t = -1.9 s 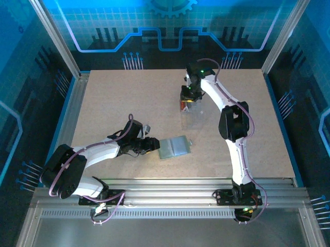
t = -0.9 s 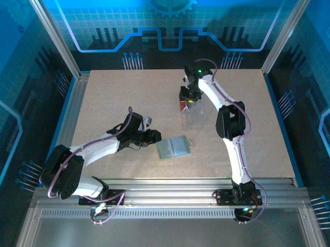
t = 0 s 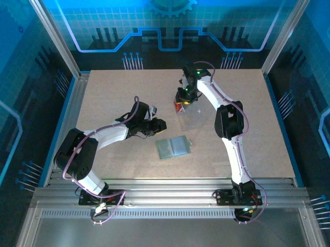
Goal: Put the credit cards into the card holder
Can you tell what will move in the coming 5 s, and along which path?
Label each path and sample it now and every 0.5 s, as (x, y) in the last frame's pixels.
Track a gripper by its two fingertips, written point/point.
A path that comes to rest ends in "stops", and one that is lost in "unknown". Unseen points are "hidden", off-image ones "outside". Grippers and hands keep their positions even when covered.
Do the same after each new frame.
black credit card: (185, 103) (183, 103) (181, 103) (179, 103) (178, 103) (180, 103) (181, 102) (184, 103) (188, 103) (190, 102) (192, 102)
dark credit card: hidden hidden hidden hidden (177, 104) (178, 104) (180, 105) (183, 105) (186, 105) (188, 105) (190, 105)
robot's left gripper: (162, 126)/(166, 125) (163, 126)/(166, 124) (163, 127)/(166, 125) (163, 127)/(166, 125) (163, 127)/(166, 125) (163, 127)/(166, 125) (175, 108)/(175, 108) (182, 103)/(182, 103) (186, 100)/(186, 100) (188, 101)/(188, 100) (189, 100)/(189, 100)
robot's right gripper: (179, 103)/(183, 103) (178, 103)/(182, 103) (177, 102)/(180, 103) (177, 102)/(180, 102) (178, 101)/(180, 101) (181, 101)/(181, 101) (185, 100)/(185, 100) (189, 101)/(189, 101) (190, 102)/(190, 102) (192, 102)/(193, 102) (194, 101)/(195, 101)

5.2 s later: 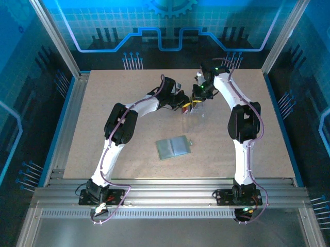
black credit card: (192, 102) (186, 114) (180, 126) (174, 137) (173, 137) (172, 137) (172, 139) (172, 142) (173, 145) (173, 148) (173, 151)
robot's left gripper: (189, 100)/(189, 100) (188, 101)/(188, 101) (174, 105)/(175, 105) (153, 144)/(159, 142) (153, 148)/(157, 147) stops
robot's right gripper: (195, 101)/(195, 101) (196, 98)/(196, 98) (196, 98)/(197, 98) (176, 137)/(176, 137) (174, 137)/(174, 137) (175, 137)/(175, 137) (173, 137)/(174, 137) (174, 142)/(174, 142) (175, 146)/(175, 146) (175, 148)/(176, 148) (177, 153)/(177, 153)

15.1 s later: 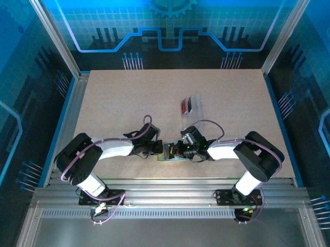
green card holder: (173, 151) (169, 152) (168, 153) (169, 154) (172, 155) (177, 156) stops
black credit card: (169, 151) (166, 152) (163, 153) (163, 155) (164, 157) (169, 158) stops
robot's left gripper: (161, 148)/(161, 148) (149, 151)/(149, 151) (150, 153)/(150, 153) (150, 154)/(150, 154) (150, 154)/(150, 154) (150, 153)/(151, 153) (160, 150)/(160, 150) (161, 154)/(161, 154) stops
robot's right gripper: (172, 152)/(172, 152) (169, 152)/(169, 152) (168, 152)/(168, 152) (161, 153)/(162, 154) (163, 156)/(170, 156) (172, 151)/(178, 151) (177, 146)/(183, 145) (179, 147)/(183, 146) (181, 147)/(181, 147) (167, 152)/(173, 152) (165, 143)/(172, 143)

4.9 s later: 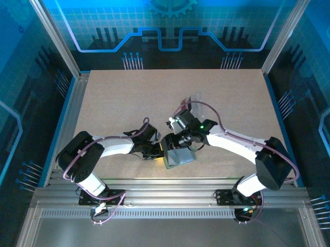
clear plastic card stand: (192, 111) (192, 111) (192, 111) (192, 111) (193, 112) (193, 112) (193, 112) (194, 112) (196, 112) (200, 114) (203, 115)
red credit card: (183, 107) (183, 107) (183, 107) (183, 107) (183, 107) (184, 108) (184, 108) (184, 108) (187, 108) (191, 108) (194, 109)
robot's left gripper: (162, 154)/(163, 153) (153, 150)/(157, 149) (153, 151)/(157, 149) (153, 136)/(159, 134) (159, 127)/(165, 125) (159, 127)/(165, 125) (158, 130)/(164, 128) stops
robot's right gripper: (163, 146)/(171, 146) (174, 151)/(174, 151) (169, 154)/(170, 154) (180, 110)/(187, 110) (188, 100)/(198, 99) (188, 103)/(197, 100) (190, 102)/(198, 99) (191, 102)/(198, 99) (194, 101)/(198, 99) (196, 100)/(198, 100) (197, 100)/(198, 100)

